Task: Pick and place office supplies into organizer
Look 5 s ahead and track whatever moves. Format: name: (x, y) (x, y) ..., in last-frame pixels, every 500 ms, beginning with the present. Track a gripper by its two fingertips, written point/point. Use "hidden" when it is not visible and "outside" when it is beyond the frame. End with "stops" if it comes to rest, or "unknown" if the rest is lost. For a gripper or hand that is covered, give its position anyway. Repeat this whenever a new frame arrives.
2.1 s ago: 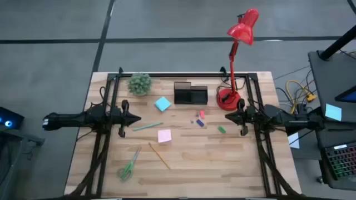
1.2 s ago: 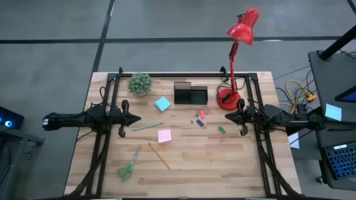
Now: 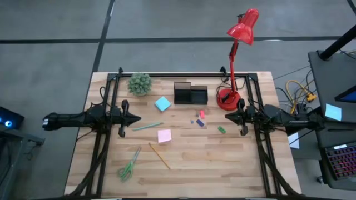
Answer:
robot's left gripper: (141, 119)/(141, 119) (141, 119)/(141, 119) (141, 119)/(141, 119) (141, 119)/(141, 119) (141, 118)/(141, 118) (140, 116)/(140, 116) (140, 112)/(140, 112) stops
robot's right gripper: (225, 117)/(225, 116) (225, 117)/(225, 116) (225, 117)/(225, 116) (225, 117)/(225, 116) (226, 115)/(226, 115) (227, 115)/(227, 114) (227, 111)/(227, 111) (229, 109)/(229, 107) (226, 110)/(227, 105) (223, 110)/(224, 106) (220, 112)/(220, 108)

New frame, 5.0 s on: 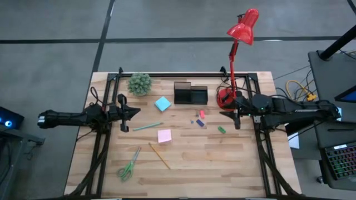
robot's right gripper: (220, 112)/(220, 108) (220, 114)/(221, 110) (220, 116)/(221, 112) (220, 119)/(222, 116) (221, 122)/(223, 120) (225, 126)/(228, 123) (226, 130)/(229, 127) (223, 131)/(226, 127) (222, 130)/(226, 125) stops

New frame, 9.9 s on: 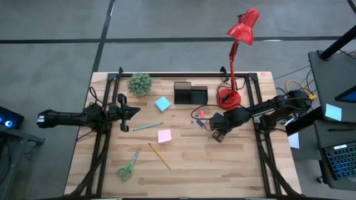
green eraser: hidden hidden hidden (196, 115) (194, 112) (189, 108) (184, 103) (179, 101) (179, 100) stops
robot's right gripper: (220, 131)/(221, 129) (216, 130)/(217, 128) (208, 124)/(208, 122) (201, 120)/(201, 118) (196, 114)/(197, 112) (191, 108)/(191, 106) (186, 105)/(187, 103) (182, 103)/(182, 101) (180, 101)/(181, 99) stops

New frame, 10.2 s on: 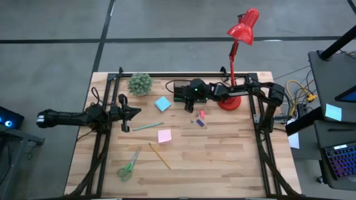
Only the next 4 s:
robot's right gripper: (180, 101)/(182, 96) (185, 105)/(187, 101) (193, 111)/(196, 108) (200, 113)/(203, 110) (200, 112)/(204, 109) (200, 111)/(204, 108) (202, 113)/(207, 111) (200, 112)/(205, 110) (199, 115)/(204, 113)

